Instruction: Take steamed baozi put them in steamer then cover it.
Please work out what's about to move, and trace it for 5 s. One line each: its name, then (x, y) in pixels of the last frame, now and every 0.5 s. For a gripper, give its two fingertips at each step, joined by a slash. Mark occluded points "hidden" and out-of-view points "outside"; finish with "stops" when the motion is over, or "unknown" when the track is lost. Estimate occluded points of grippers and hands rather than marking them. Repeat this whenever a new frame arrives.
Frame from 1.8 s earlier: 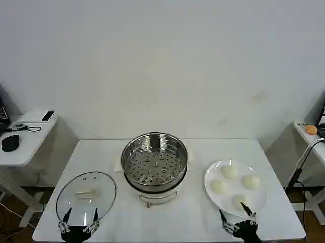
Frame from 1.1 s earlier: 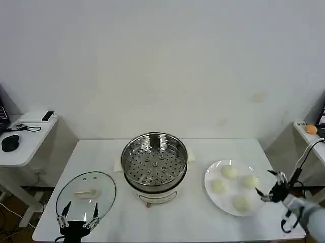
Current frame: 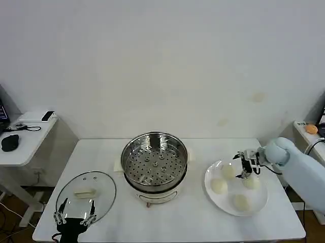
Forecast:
white baozi: (230, 172) (229, 172) (229, 170) (230, 158) (206, 124) (168, 127) (160, 139) (154, 146) stops
robot's left gripper: (71, 197)/(94, 198) (70, 197)/(93, 198) (70, 197)/(93, 198) (69, 195)/(92, 196) (63, 192)/(87, 193) (57, 193)/(81, 194) (52, 195)/(77, 195) (51, 196)/(76, 196) (50, 195)/(75, 196) (55, 190)/(79, 192) (62, 182)/(86, 185)
robot's right gripper: (231, 178)/(229, 163) (229, 181)/(226, 168) (230, 178)/(228, 167) (225, 156)/(223, 145) (194, 128)/(190, 116) (166, 140)/(157, 130) (162, 150)/(151, 144) (158, 152)/(147, 146) (159, 151)/(145, 143) (175, 141)/(162, 129) (221, 158)/(212, 143)

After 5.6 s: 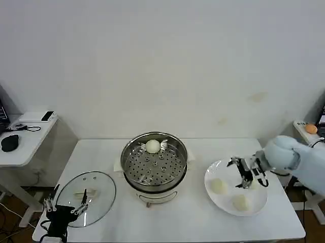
white baozi: (219, 186) (219, 185) (219, 185) (218, 184) (221, 170) (205, 138) (166, 141) (145, 149) (139, 158) stops
robot's left gripper: (63, 184)/(86, 187) (59, 185)/(83, 188) (58, 185)/(82, 189) (58, 185)/(82, 188) (60, 182)/(84, 186) (59, 179)/(83, 182) (52, 176)/(77, 179) (50, 175)/(76, 179) (51, 176)/(76, 179) (52, 175)/(78, 179) (59, 174)/(84, 179)
robot's right gripper: (232, 189)/(226, 172) (226, 194)/(221, 178) (218, 194)/(213, 179) (218, 192)/(214, 180) (220, 173)/(217, 160) (197, 144)/(194, 131) (156, 148)/(153, 134) (139, 161)/(138, 148) (135, 169)/(134, 153) (143, 164)/(141, 147) (181, 157)/(176, 140)

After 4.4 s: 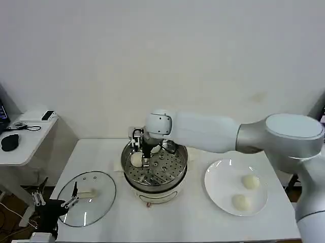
white baozi: (242, 202) (242, 202) (242, 202) (242, 202) (242, 202) (242, 202) (242, 202) (243, 202) (243, 192) (233, 154) (200, 158)
robot's left gripper: (52, 176)/(77, 180) (58, 174)/(82, 178) (67, 177)/(90, 182) (71, 182)/(94, 187) (72, 186)/(94, 191) (71, 186)/(94, 191) (71, 185)/(93, 190) (70, 185)/(93, 190) (71, 183)/(94, 188) (68, 181)/(91, 186) (63, 180)/(86, 184)
robot's right gripper: (140, 166)/(139, 150) (170, 155)/(166, 138) (215, 174)/(209, 156) (238, 202)/(232, 184) (247, 210)/(241, 191) (245, 211)/(239, 193) (243, 211)/(239, 197) (243, 211)/(239, 198) (242, 197)/(239, 184) (229, 158)/(226, 146) (190, 139)/(186, 127)

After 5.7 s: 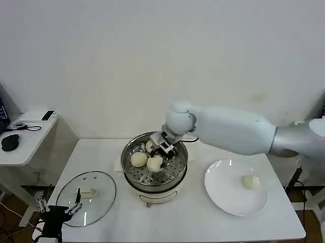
white baozi: (155, 164) (153, 169) (152, 175) stops
white baozi: (250, 182) (250, 182) (250, 182) (250, 182) (250, 182) (250, 182) (250, 182) (250, 182) (251, 181) (252, 180) (244, 162)
robot's left gripper: (55, 183)/(80, 186) (54, 184)/(79, 187) (55, 183)/(79, 186) (58, 181)/(82, 185) (66, 179)/(90, 184) (73, 179)/(96, 185) (71, 182)/(93, 187) (68, 183)/(91, 188) (67, 183)/(90, 188) (66, 182)/(89, 187) (69, 181)/(92, 186)
robot's right gripper: (158, 173)/(149, 163) (155, 181)/(145, 172) (158, 181)/(144, 169) (166, 163)/(154, 149) (206, 162)/(198, 145) (244, 183)/(239, 166) (258, 188)/(254, 172) (255, 189)/(251, 174) (252, 190)/(249, 177) (252, 189)/(250, 177) (246, 171)/(243, 159)

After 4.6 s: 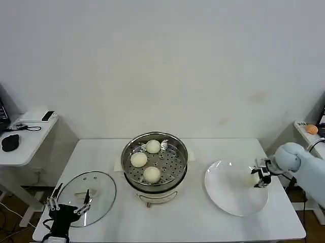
white baozi: (252, 179) (242, 158) (207, 146) (179, 143) (170, 151) (168, 158) stops
robot's left gripper: (66, 182)/(90, 187) (70, 180)/(92, 185) (67, 178)/(91, 183) (63, 179)/(87, 183) (62, 179)/(85, 183) (62, 179)/(85, 183) (61, 179)/(85, 183) (61, 178)/(85, 181) (60, 179)/(83, 182) (52, 181)/(72, 187) (68, 189)/(79, 199)
robot's right gripper: (253, 188)/(250, 175) (240, 165)/(238, 153) (205, 147)/(203, 134) (175, 150)/(175, 136) (166, 162)/(166, 149) (167, 167)/(167, 152) (167, 162)/(167, 146) (162, 147)/(166, 130) (163, 133)/(176, 118) (216, 148)/(235, 142) (256, 167)/(279, 166)

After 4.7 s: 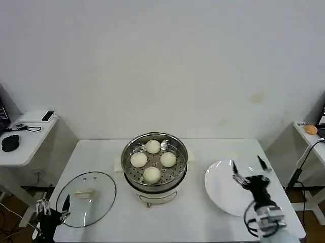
glass lid with cream handle: (86, 199) (86, 199) (86, 199) (86, 199) (86, 199) (84, 197) (75, 188) (75, 170) (93, 157) (119, 152) (141, 154)
robot's left gripper: (56, 185)/(72, 193) (75, 190)/(83, 200) (83, 189)/(88, 200) (83, 184)/(87, 195) (82, 178)/(86, 189) (84, 181)/(84, 181) (78, 174)/(78, 174) (71, 153)/(71, 153) (90, 137)/(90, 137) (116, 132)/(116, 132) (141, 134)/(141, 134)
robot's right gripper: (235, 158)/(256, 154) (262, 172)/(285, 171) (268, 179)/(293, 179) (267, 182)/(291, 182) (266, 184)/(289, 184) (263, 184)/(287, 184) (259, 183)/(282, 183) (251, 184)/(273, 182) (250, 187)/(272, 185) (248, 189)/(270, 188) (243, 190)/(264, 189)

